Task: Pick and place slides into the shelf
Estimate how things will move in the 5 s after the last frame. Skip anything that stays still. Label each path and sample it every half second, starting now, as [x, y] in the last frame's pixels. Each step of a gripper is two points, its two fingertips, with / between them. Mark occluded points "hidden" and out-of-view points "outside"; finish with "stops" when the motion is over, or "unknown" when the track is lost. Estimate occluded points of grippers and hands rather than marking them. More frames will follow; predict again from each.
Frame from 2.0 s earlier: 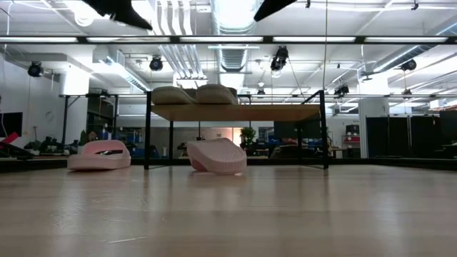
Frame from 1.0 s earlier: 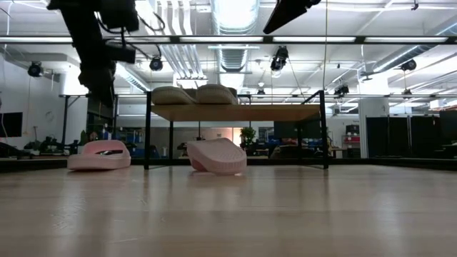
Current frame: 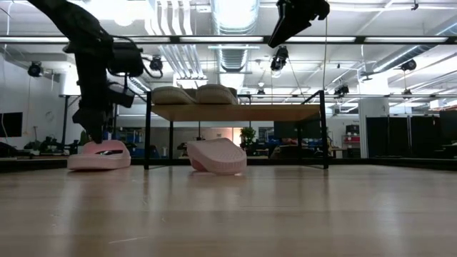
pink slide sandal: [100, 156] [100, 156] [86, 149] [67, 112] [77, 61] [102, 10] [108, 0] [127, 6] [154, 11] [176, 9] [180, 10]
robot's left gripper: [102, 133]/[98, 141] [99, 144]/[95, 153] [88, 145]/[88, 146] [71, 120]/[71, 120] [93, 74]/[93, 74] [124, 17]/[124, 17] [140, 1]/[140, 1] [163, 0]/[163, 0] outside outside outside
robot's right gripper: [272, 46]/[270, 45] [271, 46]/[270, 45] [271, 45]/[270, 45] [268, 43]/[267, 43] [262, 35]/[261, 34] outside outside outside outside outside outside

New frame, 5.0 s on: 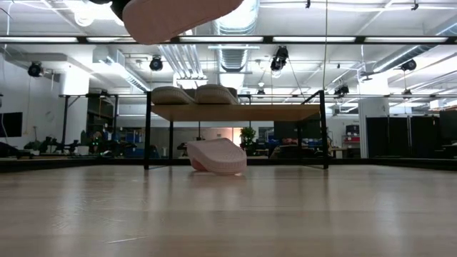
pink slide sandal: [180, 10] [179, 9] [213, 18] [243, 32] [273, 47] [285, 66] [292, 82] [293, 88] [292, 92] [293, 95] [293, 96]
robot's left gripper: outside outside [191, 3]/outside outside [168, 12]/[168, 5] [167, 14]/[168, 7] [167, 15]/[168, 8] [167, 17]/[168, 10] [166, 17]/[167, 11] [166, 20]/[166, 13] [165, 21]/[166, 14]
robot's right gripper: outside outside outside [264, 7]/[264, 6] [283, 30]/[284, 29] [292, 60]/[293, 59] [294, 71]/[294, 71] [294, 88]/[294, 87] [291, 91]/[291, 85] [296, 92]/[295, 86] [293, 66]/[291, 64]

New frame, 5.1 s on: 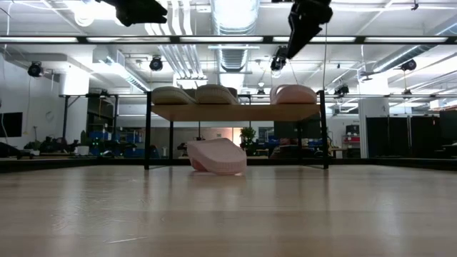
pink slide sandal: [217, 156] [217, 156] [217, 156] [217, 156] [217, 156] [217, 156] [217, 156] [218, 156] [222, 157] [222, 155] [227, 143]
robot's left gripper: [165, 21]/[166, 14] [166, 28]/[165, 20] [175, 26]/[168, 16] [189, 61]/[185, 66] [195, 93]/[188, 102] [203, 129]/[195, 144] [202, 148]/[193, 165] [203, 148]/[195, 166] [212, 153]/[204, 171] [217, 149]/[212, 163] [220, 145]/[219, 150]
robot's right gripper: [289, 59]/[288, 58] [282, 44]/[282, 43] [283, 42]/[282, 41] [290, 12]/[292, 14] outside outside stops

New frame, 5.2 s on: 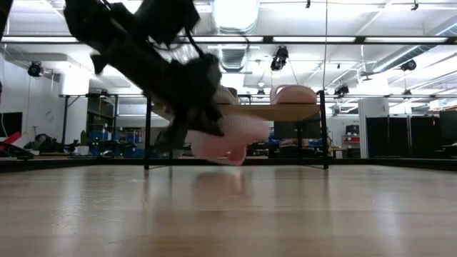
pink slide sandal: [228, 138] [239, 57] [233, 0] hidden hidden hidden hidden hidden hidden hidden [262, 9]
robot's left gripper: [226, 126]/[224, 130] [229, 35]/[229, 36] outside outside outside outside outside outside outside outside outside

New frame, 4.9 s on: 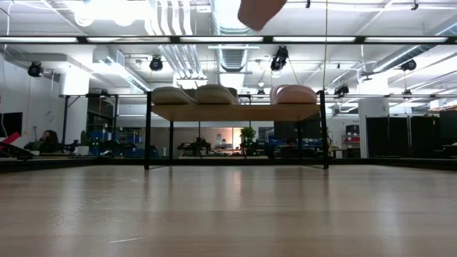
pink slide sandal: [266, 0] [250, 41] [256, 62] [257, 71] [259, 79] [261, 86] [262, 87] [261, 89] [261, 93] stops
robot's right gripper: outside [258, 10]/[258, 10] [255, 38]/[255, 38] [253, 56]/[253, 55] [255, 65]/[255, 64] [257, 77]/[257, 77] [260, 78]/[260, 78] [259, 75]/[263, 73] [254, 70]/[259, 68] [243, 28]/[247, 30] [254, 17]/[254, 20]

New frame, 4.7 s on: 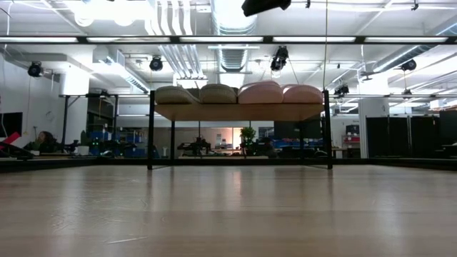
robot's left gripper: outside outside [117, 14]/[117, 14] [110, 33]/[110, 33] [111, 64]/[111, 64] [112, 69]/[112, 69] [111, 68]/[111, 68] [109, 69]/[109, 69] [99, 64]/[99, 64] [100, 62]/[100, 62] [100, 65]/[100, 65]
robot's right gripper: [243, 11]/[246, 15] [259, 24]/[259, 26] [261, 33]/[262, 34] [262, 38]/[262, 39] [259, 34]/[259, 36] [277, 33]/[276, 36] [338, 40]/[335, 43] [361, 56]/[361, 56] [362, 70]/[362, 70] [364, 68]/[364, 68] [365, 66]/[365, 66]

